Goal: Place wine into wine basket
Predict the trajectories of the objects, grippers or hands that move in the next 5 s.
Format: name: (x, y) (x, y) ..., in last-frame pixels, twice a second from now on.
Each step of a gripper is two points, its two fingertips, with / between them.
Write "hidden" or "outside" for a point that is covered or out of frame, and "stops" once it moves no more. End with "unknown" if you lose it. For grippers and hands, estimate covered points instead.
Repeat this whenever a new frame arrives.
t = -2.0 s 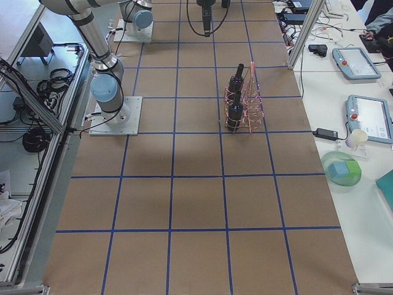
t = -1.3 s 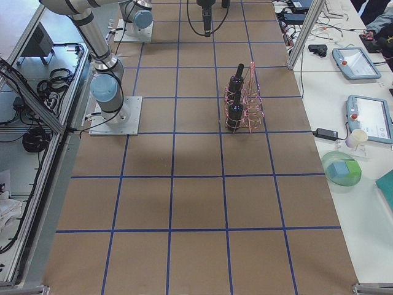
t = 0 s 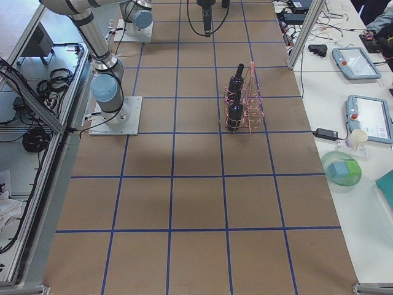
dark wine bottle: (225, 2) (225, 3) (225, 3) (225, 3) (225, 3) (225, 3) (225, 3) (225, 3) (225, 3) (227, 5) (219, 13)

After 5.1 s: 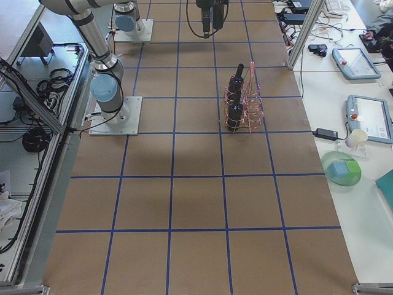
dark wine bottle: (218, 14) (210, 26) (204, 35) (202, 37) (201, 38) stops
robot's left gripper: outside (206, 12)/(207, 15) (202, 21)/(203, 24) (201, 23)/(201, 26) (200, 24)/(201, 27) (199, 25)/(200, 28) (200, 16)/(200, 24) outside/(210, 0) outside outside outside
robot's right gripper: (207, 27)/(207, 38) (206, 28)/(206, 40) (206, 29)/(206, 40) (206, 29)/(207, 40) (206, 29)/(207, 40) (206, 29)/(207, 40) (206, 30)/(207, 41) (210, 25)/(211, 36) (208, 13)/(208, 23) (202, 13)/(201, 22) (198, 19)/(198, 26)

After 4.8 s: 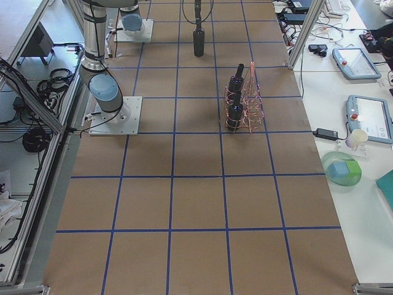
dark wine bottle: (198, 39) (198, 39) (200, 39) (206, 40) (215, 50) (227, 65) (238, 80) (238, 86) (237, 91) (236, 97) (235, 98)
robot's right gripper: (199, 17)/(198, 25) (197, 23)/(197, 27) (199, 23)/(199, 26) (207, 23)/(207, 26) (219, 41)/(220, 44) (231, 55)/(233, 59) (237, 59)/(239, 63) (236, 65)/(239, 69) (237, 73)/(239, 77) (239, 78)/(242, 83) (236, 67)/(242, 77)

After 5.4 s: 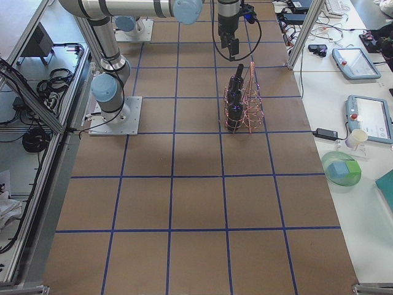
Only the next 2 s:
robot's right gripper: (224, 48)/(232, 60) (216, 32)/(220, 44) (219, 32)/(220, 44) (219, 36)/(220, 48) (219, 36)/(219, 48)

